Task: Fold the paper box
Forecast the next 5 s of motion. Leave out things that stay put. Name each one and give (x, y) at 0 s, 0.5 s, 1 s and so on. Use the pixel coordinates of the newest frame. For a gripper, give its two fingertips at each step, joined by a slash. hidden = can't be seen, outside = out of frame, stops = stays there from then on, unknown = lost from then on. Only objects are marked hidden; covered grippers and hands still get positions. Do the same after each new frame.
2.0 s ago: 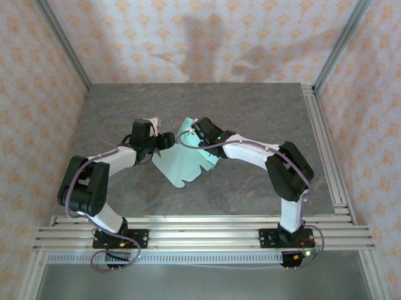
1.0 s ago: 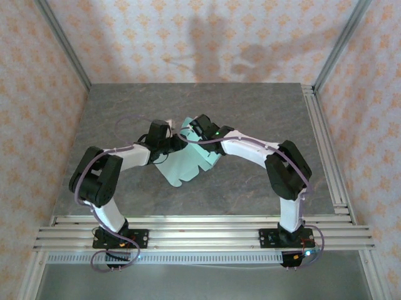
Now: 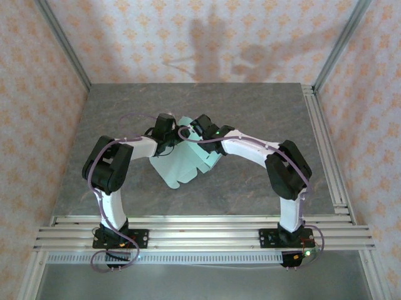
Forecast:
robot's left gripper: (182, 134)/(187, 131) (181, 135)/(186, 132) (177, 125)/(183, 122) (155, 123)/(165, 118) (150, 129)/(160, 124) (151, 131)/(161, 126) (157, 133)/(166, 129) (165, 131)/(174, 128) (170, 134)/(178, 132) (171, 135)/(180, 133) (173, 136)/(182, 134)

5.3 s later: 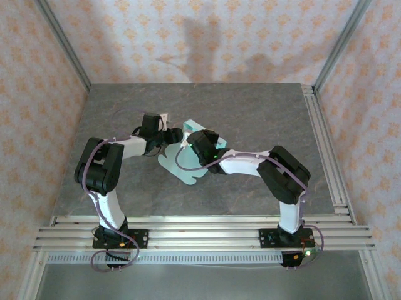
mint green paper box: (193, 150) (192, 151) (192, 152) (195, 151) (200, 149) (201, 146) (202, 144) stops
robot's left gripper: (173, 135)/(182, 134) (174, 133)/(182, 132) (176, 132)/(184, 132) (176, 131)/(184, 131) (179, 132)/(186, 133) (179, 130)/(186, 132) (181, 130)/(187, 131) (183, 131)/(189, 132) (177, 132)/(183, 132) (178, 126)/(184, 127) (182, 127)/(188, 129)
robot's right gripper: (208, 132)/(208, 132) (209, 133)/(209, 133) (210, 133)/(210, 133) (212, 129)/(212, 129) (212, 127)/(212, 127) (212, 125)/(212, 125) (211, 125)/(211, 125) (211, 125)/(211, 124) (214, 122)/(214, 121) stops

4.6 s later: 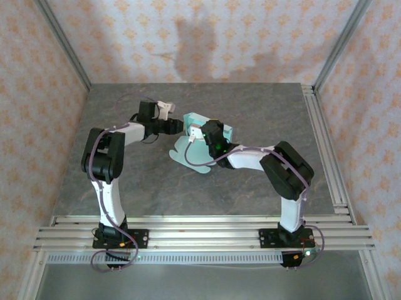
mint green paper box: (202, 141) (202, 141) (202, 141) (202, 141) (202, 141) (200, 140) (199, 138) (202, 142) (204, 153) (206, 158) (205, 157)
robot's left gripper: (178, 125)/(184, 126) (183, 128)/(189, 129) (185, 129)/(191, 130) (186, 127)/(193, 127) (189, 126)/(194, 127) (190, 126)/(192, 127) (188, 126)/(190, 126) (186, 127)/(188, 127) (193, 134)/(194, 134) (194, 142)/(195, 142) (194, 140)/(196, 141)
robot's right gripper: (213, 121)/(213, 121) (213, 122)/(213, 122) (213, 122)/(213, 122) (213, 123)/(213, 123) (212, 124)/(212, 124) (212, 124)/(212, 122) (202, 135)/(210, 121) (207, 123)/(223, 115) (223, 110)/(237, 111) (215, 124)/(227, 125) (213, 134)/(222, 135)

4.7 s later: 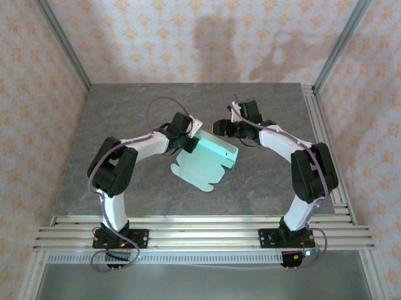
robot's right gripper: (214, 129)/(224, 130) (213, 135)/(222, 135) (213, 135)/(222, 135) (213, 135)/(222, 135) (213, 134)/(222, 134) (211, 132)/(221, 131) (203, 130)/(214, 130) (197, 129)/(206, 131) (198, 133)/(207, 133) stops

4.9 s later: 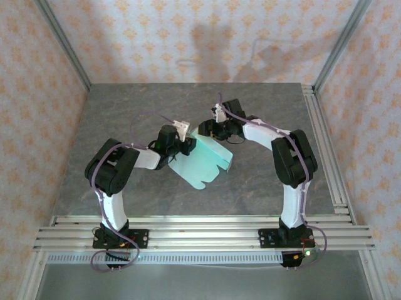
mint green paper box: (201, 157) (199, 161) (197, 165) (196, 167) (196, 169) (196, 169) (199, 166) (201, 165) (202, 163) (201, 165) (199, 167)
robot's left gripper: (192, 138)/(196, 140) (191, 142)/(194, 144) (186, 145)/(190, 147) (185, 147)/(189, 148) (188, 148)/(190, 149) (189, 147)/(192, 148) (191, 147)/(192, 148) (191, 146)/(192, 146) (196, 143)/(196, 143) (192, 147)/(192, 147) (191, 149)/(191, 149)
robot's right gripper: (198, 133)/(206, 135) (197, 136)/(204, 139) (194, 140)/(201, 144) (192, 141)/(199, 146) (192, 141)/(198, 145) (192, 141)/(198, 145) (192, 139)/(198, 144) (200, 129)/(208, 134) (208, 131)/(217, 134) (193, 136)/(203, 140) (192, 140)/(201, 144)

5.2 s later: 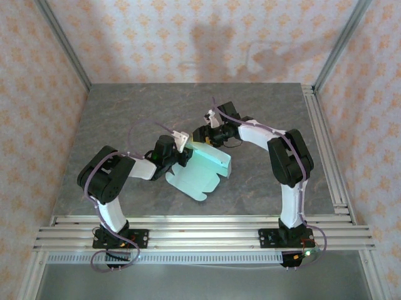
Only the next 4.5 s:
mint green paper box: (199, 167) (200, 167) (201, 164) (201, 162) (199, 161) (198, 156) (196, 144) (193, 130) stops
robot's left gripper: (191, 148)/(192, 149) (191, 149)/(192, 149) (192, 146)/(193, 146) (193, 144)/(193, 144) (192, 144)/(192, 144) (188, 141)/(188, 141) (182, 132)/(182, 131) (178, 125)/(178, 125) stops
robot's right gripper: (192, 142)/(202, 144) (192, 141)/(202, 144) (209, 129)/(217, 133) (199, 141)/(206, 143) (198, 141)/(205, 142) (201, 130)/(211, 132) (233, 123)/(243, 130) (217, 120)/(223, 124) (210, 119)/(214, 123) (209, 119)/(211, 123)

